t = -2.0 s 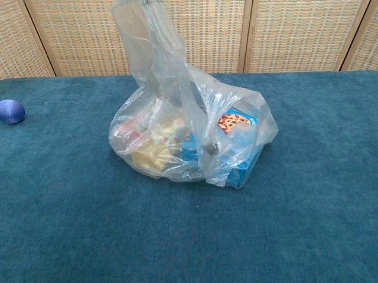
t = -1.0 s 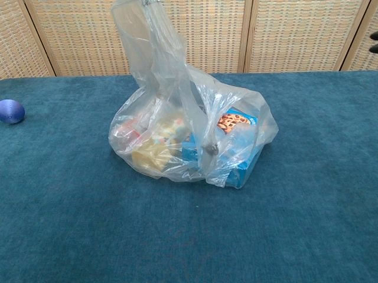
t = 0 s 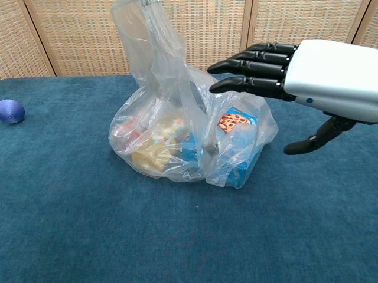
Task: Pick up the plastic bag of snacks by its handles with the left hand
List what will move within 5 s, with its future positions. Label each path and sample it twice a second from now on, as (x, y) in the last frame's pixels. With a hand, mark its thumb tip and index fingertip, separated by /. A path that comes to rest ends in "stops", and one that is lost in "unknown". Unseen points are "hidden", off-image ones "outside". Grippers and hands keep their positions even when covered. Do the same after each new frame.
clear plastic bag of snacks: (189, 118) (189, 118) (189, 117) (190, 112) (190, 108) (191, 105) (191, 103) (192, 99) (194, 96) (196, 93) (198, 92)
right robot hand: (286, 150)/(210, 90) (246, 141)/(170, 85) (227, 130)/(158, 68) (223, 116)/(172, 37) (216, 91)/(191, 0) (211, 70)/(192, 0) (213, 47)/(198, 0) (219, 18)/(208, 0) (229, 0)/(219, 0) outside outside

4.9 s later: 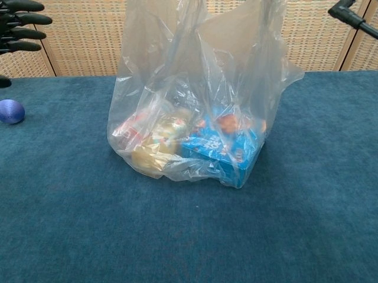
left robot hand: (9, 83)/(43, 7) (80, 26)/(110, 0) (122, 4)/(149, 0) (157, 0)/(171, 0) (181, 0)/(197, 0) (194, 0)/(210, 0) (179, 0)/(201, 0) (174, 0)/(201, 0) (178, 0)/(208, 0) (186, 0)/(218, 0) (196, 0)/(227, 0)

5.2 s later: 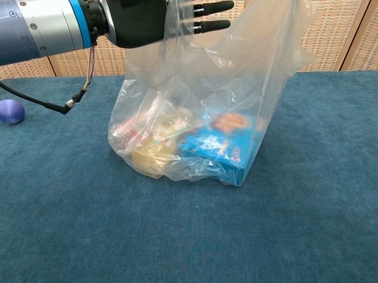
clear plastic bag of snacks: (201, 90) (199, 89) (199, 90) (200, 90) (202, 90) (204, 90) (207, 89) (210, 88) (212, 89) stops
left robot hand: (200, 0)/(230, 0) (211, 0)/(243, 0) (223, 0)/(255, 0) (236, 0)/(269, 0) (245, 0)/(278, 0) (254, 0)/(288, 0) (267, 0)/(302, 0) (279, 0)/(315, 0) (284, 0)/(319, 0) (285, 0)/(316, 0) (286, 0)/(314, 0)

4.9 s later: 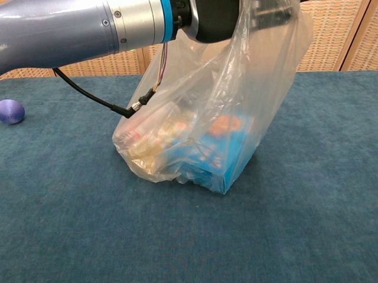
clear plastic bag of snacks: (212, 91) (213, 91) (214, 91) (216, 90) (216, 92) (217, 93) (219, 93) (220, 92) (221, 91) (221, 89) (215, 88)
left robot hand: (286, 0)/(313, 0) (286, 0)/(317, 0) (288, 0)/(320, 0) (291, 0)/(328, 0) (291, 0)/(326, 0) (291, 0)/(326, 0) (293, 0)/(327, 0) (294, 0)/(329, 0) (298, 0)/(334, 0) (300, 0)/(336, 0) (290, 0)/(324, 0)

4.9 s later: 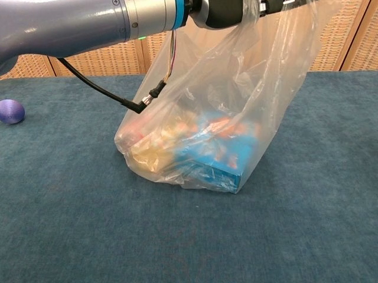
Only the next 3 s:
clear plastic bag of snacks: (217, 88) (209, 88) (201, 87) (195, 85) (193, 83) (198, 79) (191, 66)
left robot hand: (293, 0)/(328, 0) (278, 0)/(311, 0) outside outside outside outside outside

